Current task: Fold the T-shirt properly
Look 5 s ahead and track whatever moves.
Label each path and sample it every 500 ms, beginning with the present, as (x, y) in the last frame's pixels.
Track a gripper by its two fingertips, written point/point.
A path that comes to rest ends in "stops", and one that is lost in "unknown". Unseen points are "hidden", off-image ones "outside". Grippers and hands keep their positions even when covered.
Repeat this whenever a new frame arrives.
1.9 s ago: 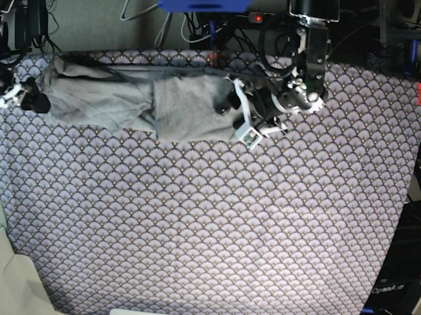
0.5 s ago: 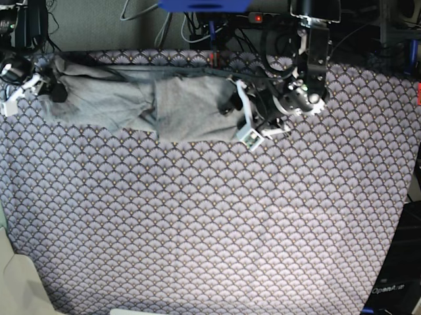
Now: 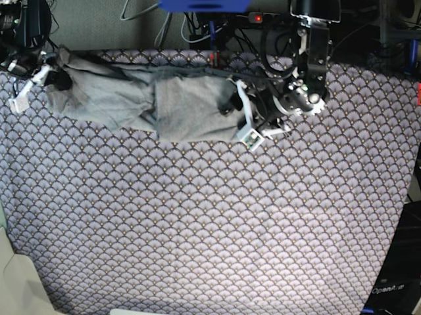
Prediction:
grey T-shirt: (155, 103) (162, 105) (180, 106) (195, 109) (203, 110) (206, 109) stops
robot's left gripper: (240, 126)/(225, 112) (246, 141)/(230, 125) (301, 129)/(282, 118) (323, 119)/(304, 111) (322, 119)/(303, 111) (320, 115)/(302, 106) (321, 115)/(303, 106) (321, 115)/(303, 106) (317, 133)/(296, 124) (270, 96)/(260, 85) (256, 83)/(256, 83)
robot's right gripper: (69, 86)/(67, 86) (88, 105)/(85, 106) (118, 115)/(115, 117) (157, 131)/(154, 133) (199, 124)/(197, 126) (228, 115)/(225, 118) (232, 115)/(226, 121) (234, 118)/(224, 130) (187, 116)/(186, 117) (108, 148)/(107, 149) (106, 149)/(105, 150)

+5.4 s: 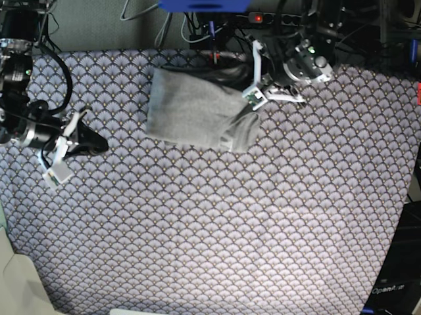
grey T-shirt: (206, 108) (203, 110) (203, 110) (203, 110) (203, 113) (205, 114) (206, 114) (206, 114) (204, 120) (197, 134) (193, 140)
robot's left gripper: (251, 81)/(250, 80) (251, 88)/(251, 88) (257, 90)/(256, 90) (258, 91)/(257, 91) (256, 115)/(256, 115) (246, 135)/(246, 135) (288, 146)/(287, 145) (276, 100)/(276, 100) (254, 107)/(254, 107) (229, 156)/(229, 155) (237, 202)/(237, 202)
robot's right gripper: (106, 149)/(105, 150) (122, 147)/(121, 147) (157, 135)/(157, 136) (137, 143)/(136, 144) (147, 121)/(146, 122) (159, 97)/(158, 97) (161, 97)/(160, 98) (161, 98)/(160, 99) (163, 95)/(162, 96) (182, 78)/(181, 79) (176, 75)/(175, 76)

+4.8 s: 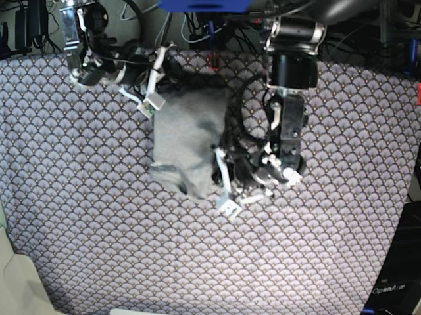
robot's left gripper: (217, 183)/(217, 183) (293, 174)/(293, 173) (298, 134)/(298, 134) (265, 183)/(265, 183) (228, 202)/(211, 187) (215, 196)/(192, 186) (210, 197)/(187, 189) (184, 195)/(163, 182) (177, 188)/(175, 187) (212, 203)/(210, 202) (216, 180)/(214, 180)
robot's right gripper: (182, 75)/(181, 76) (135, 91)/(134, 92) (142, 107)/(141, 108) (154, 88)/(153, 88) (152, 85)/(144, 92) stops

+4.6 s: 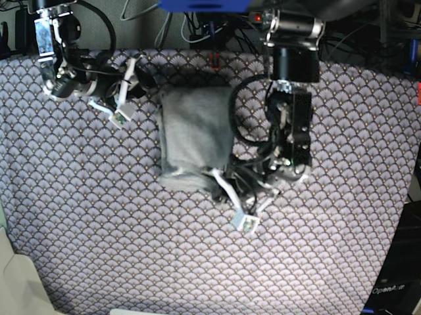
robot's left gripper: (217, 197)/(215, 196) (215, 179)/(213, 179) (214, 180)/(213, 179) (213, 180)/(212, 180) (214, 182)/(212, 181) (215, 187)/(213, 187) (232, 214)/(230, 214) (237, 208)/(236, 208) (215, 209)/(208, 207) (242, 229)/(216, 220) (373, 178)/(353, 179)
robot's right gripper: (154, 84)/(145, 92) (145, 86)/(137, 94) (138, 108)/(137, 109) (192, 107)/(191, 108) (185, 106)/(184, 107) (190, 96)/(189, 97) (188, 98)/(187, 99) (188, 98)/(187, 99) (188, 97)/(187, 98) (188, 96)/(187, 97) (173, 97)/(172, 99)

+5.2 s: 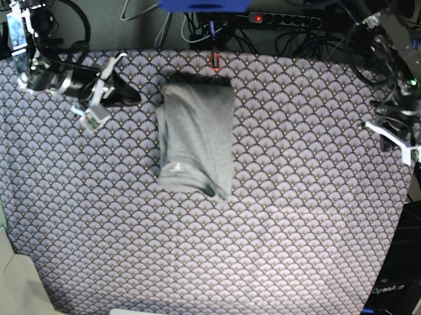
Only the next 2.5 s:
robot's left gripper: (383, 150)/(382, 150) (380, 106)/(380, 106) (386, 55)/(386, 55) (338, 17)/(338, 17) (301, 10)/(301, 10) (275, 18)/(275, 18)
robot's right gripper: (139, 100)/(138, 101) (102, 83)/(101, 84) (22, 55)/(21, 56) (32, 15)/(31, 15) (71, 3)/(70, 3) outside

